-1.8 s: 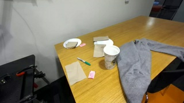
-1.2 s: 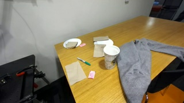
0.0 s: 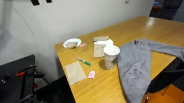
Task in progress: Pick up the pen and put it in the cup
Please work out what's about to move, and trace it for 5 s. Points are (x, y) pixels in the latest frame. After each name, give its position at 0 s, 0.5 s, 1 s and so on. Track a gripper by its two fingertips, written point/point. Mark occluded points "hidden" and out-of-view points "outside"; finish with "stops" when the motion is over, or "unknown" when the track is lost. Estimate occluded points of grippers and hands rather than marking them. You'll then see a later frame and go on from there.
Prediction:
gripper: (39, 5)/(50, 2) (50, 20)/(59, 13) (57, 35)/(66, 27) (63, 47)/(71, 39) (69, 54)/(76, 46) (73, 58)/(80, 50) (75, 60)/(82, 53) (75, 60)/(82, 53) (76, 61)/(84, 54) (79, 64)/(86, 57) (82, 64)/(87, 59)

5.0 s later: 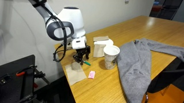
green-capped marker pen: (84, 62) (84, 61) (84, 55) (85, 48) (86, 35) (88, 22) (89, 21) (90, 20) (94, 20) (101, 20) (107, 22)
gripper: (82, 64)/(87, 59) (85, 63)/(86, 62) (86, 60)/(87, 58) (87, 49)/(88, 48) (90, 36)/(90, 35) (92, 23)/(92, 22) (93, 21)/(92, 21) (93, 22)/(93, 21) (97, 20)/(97, 20) (104, 20)/(104, 19) (111, 21)/(111, 21)

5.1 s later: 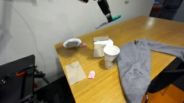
green-capped marker pen: (108, 22) (114, 22) (114, 23) (112, 27) (112, 35) (113, 39) (115, 41) (115, 46) (112, 54) (112, 57) (112, 57)
gripper: (111, 22)/(111, 22) (116, 22)/(116, 22) (115, 23)/(117, 23) (113, 27)/(115, 27) (113, 35)/(115, 35) (113, 41)/(115, 40) (115, 42)/(117, 41) (116, 44)/(118, 43) (114, 49)/(116, 48) (110, 50)/(118, 45) (110, 38)/(123, 32)

